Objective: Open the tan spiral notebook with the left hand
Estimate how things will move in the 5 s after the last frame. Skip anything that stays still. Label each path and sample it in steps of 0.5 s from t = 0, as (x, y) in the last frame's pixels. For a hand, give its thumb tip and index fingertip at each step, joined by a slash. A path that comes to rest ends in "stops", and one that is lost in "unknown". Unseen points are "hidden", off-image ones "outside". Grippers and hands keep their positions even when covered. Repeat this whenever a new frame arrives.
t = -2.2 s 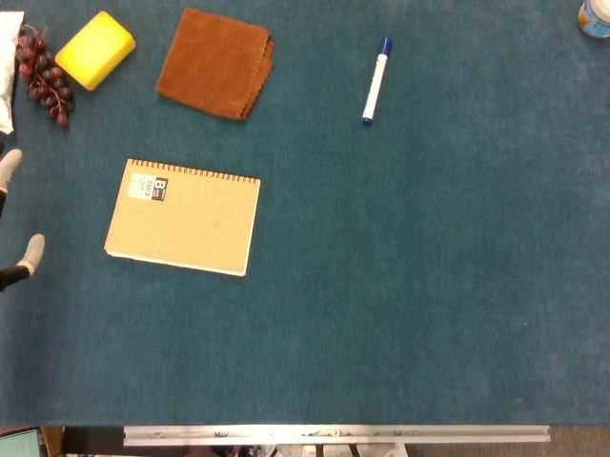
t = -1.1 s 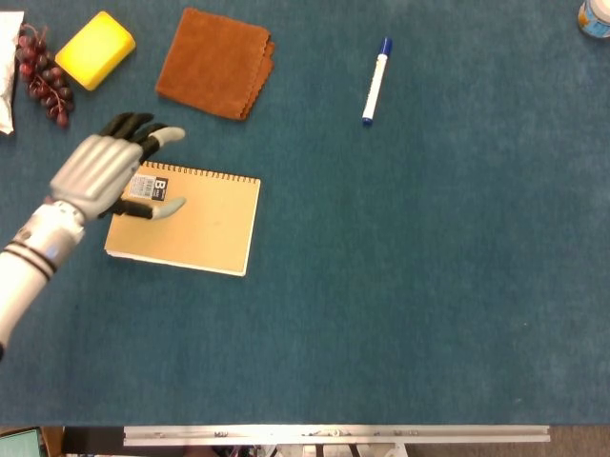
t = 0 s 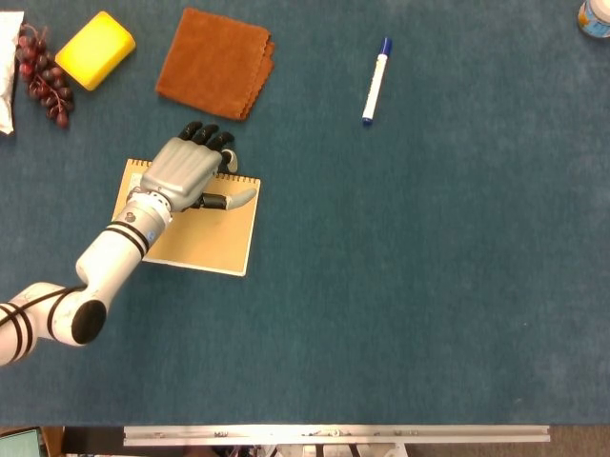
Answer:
tan spiral notebook: (185, 217) (180, 227) (168, 244) (162, 251) (162, 251) (162, 251) (162, 251) (166, 249) (191, 246) (227, 241) (242, 238)
five-fingered robot hand: (254, 191)/(234, 170) (253, 210)/(233, 187) (243, 238)/(223, 213) (204, 259)/(205, 211) (113, 260)/(147, 184) (86, 264)/(125, 187) (78, 265)/(115, 191) (85, 255)/(122, 181) (120, 238)/(162, 163) (169, 222)/(219, 150) (204, 217)/(259, 143)

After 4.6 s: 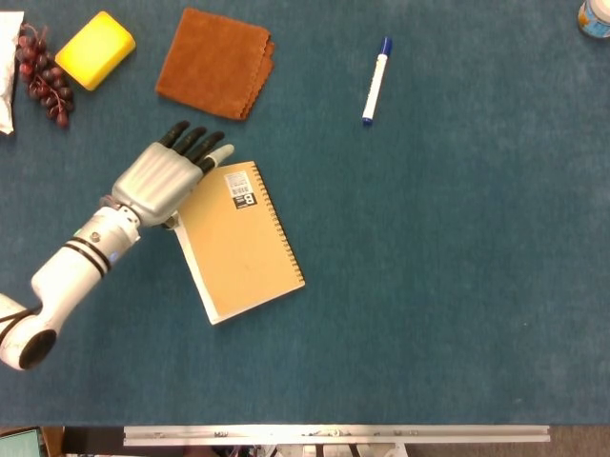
tan spiral notebook: (234, 240) (244, 237) (250, 235) (257, 234) (287, 226) (295, 225) stops
five-fingered robot hand: (179, 219)/(232, 148) (211, 216)/(266, 142) (239, 216)/(295, 138) (272, 217)/(327, 138) (307, 222)/(360, 146) (328, 237)/(385, 167) (355, 265)/(418, 201) (366, 293)/(430, 232) (369, 295)/(433, 233) (274, 251)/(335, 189) (200, 245)/(248, 169)

